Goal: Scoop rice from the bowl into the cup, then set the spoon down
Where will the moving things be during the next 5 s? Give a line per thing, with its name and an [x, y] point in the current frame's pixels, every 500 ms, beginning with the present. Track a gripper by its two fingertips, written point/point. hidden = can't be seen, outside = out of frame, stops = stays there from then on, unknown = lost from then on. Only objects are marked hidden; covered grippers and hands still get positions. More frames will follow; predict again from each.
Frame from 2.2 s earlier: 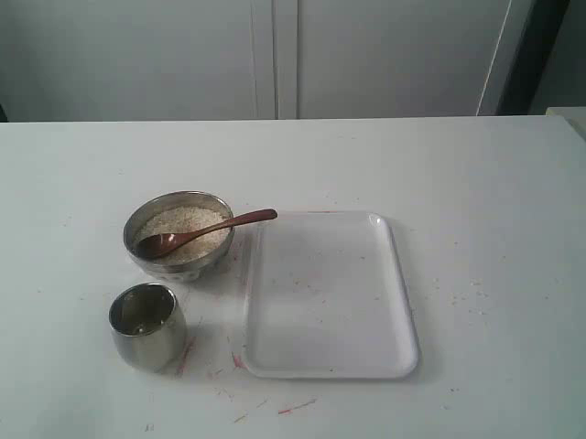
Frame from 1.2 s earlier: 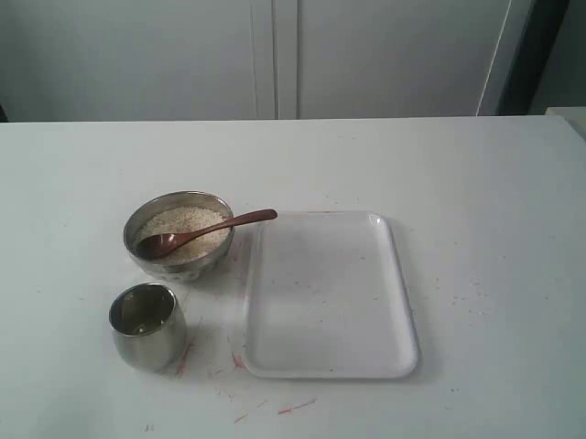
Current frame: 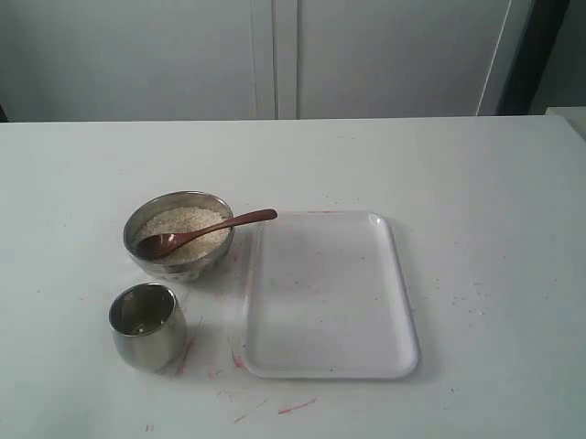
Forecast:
robot's right gripper: outside outside [455, 82]/[455, 82] [361, 163]/[361, 163] [325, 145]/[325, 145] [287, 153]/[287, 153] [272, 173]/[273, 173] [276, 169]/[276, 169] [266, 120]/[266, 120] [296, 172]/[296, 172] [256, 170]/[256, 170]

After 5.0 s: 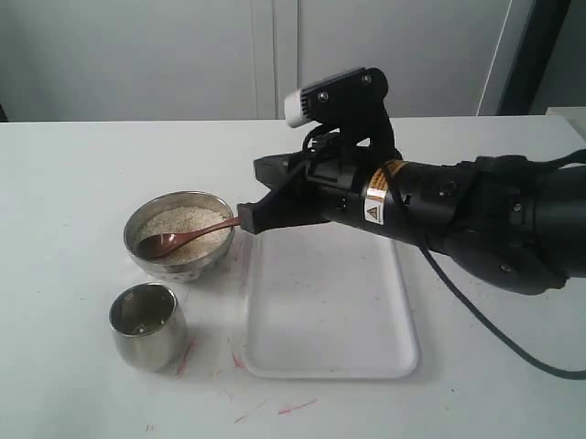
robot's right gripper: [256, 170]/[256, 170] [268, 129]/[268, 129] [278, 176]/[278, 176] [292, 201]/[292, 201] [273, 193]/[282, 212] [277, 190]/[296, 226] [271, 194]/[290, 229] [264, 190]/[282, 224] [245, 193]/[264, 227] [249, 200]/[268, 233] [247, 192]/[263, 226]

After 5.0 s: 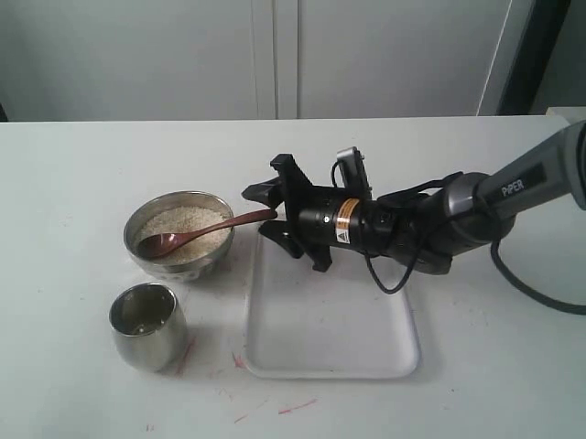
brown wooden spoon: [202, 233] [199, 230] [199, 221] [199, 213] [206, 210] [214, 207] [218, 206] [211, 211] [207, 211] [206, 207] [209, 202]
robot's right gripper: [247, 192]/[263, 226] [241, 196]/[248, 210] [238, 197]/[242, 203] [236, 172]/[241, 177] [232, 136]/[239, 139] [239, 147]/[246, 148] [236, 164]/[242, 165] [233, 175]/[239, 179] [248, 159]/[252, 164] [237, 161]/[242, 165] [244, 159]/[249, 164]

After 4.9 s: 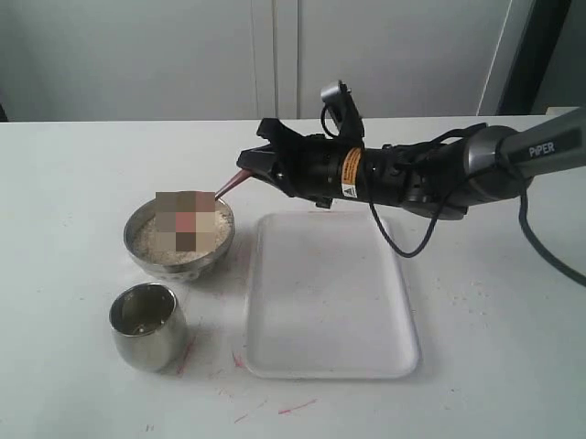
brown wooden spoon: [208, 204] [212, 194] [218, 185] [206, 205] [194, 224] [189, 231] [185, 240] [181, 250] stops
robot's right gripper: [242, 160]/[246, 165] [254, 155]/[257, 162] [267, 149]/[269, 157] [253, 142]/[254, 150] [242, 169]/[243, 177] [239, 179]/[241, 185] [234, 180]/[237, 185] [219, 189]/[223, 193] [219, 189]/[223, 192] [215, 184]/[218, 186] [211, 181]/[215, 182]

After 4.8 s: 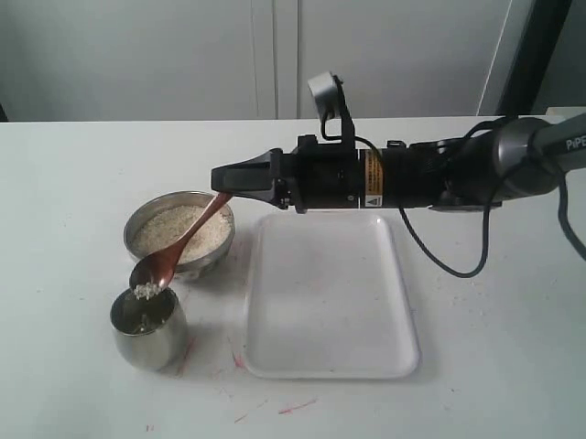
brown wooden spoon: [179, 243] [179, 250] [163, 259] [163, 230] [195, 191] [259, 187] [307, 213] [315, 234] [316, 249] [314, 284] [312, 298]
robot's right gripper: [212, 181]/[216, 182] [210, 184]/[214, 185] [185, 197]/[189, 196] [184, 183]/[188, 182] [234, 124]/[237, 130] [305, 136]/[307, 143] [348, 159]/[350, 165] [348, 178]/[351, 184] [347, 191]/[350, 197] [345, 190]/[352, 207] [344, 178]/[352, 198]

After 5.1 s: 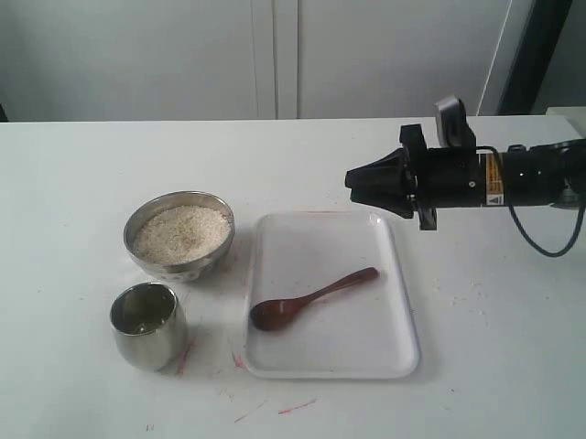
robot's right gripper: [345, 179]/[351, 192] [350, 145]/[350, 145] [370, 48]/[370, 48] [479, 45]/[480, 45] outside outside [579, 270]/[580, 270] [557, 276]/[557, 276] [567, 273]/[567, 273] outside outside

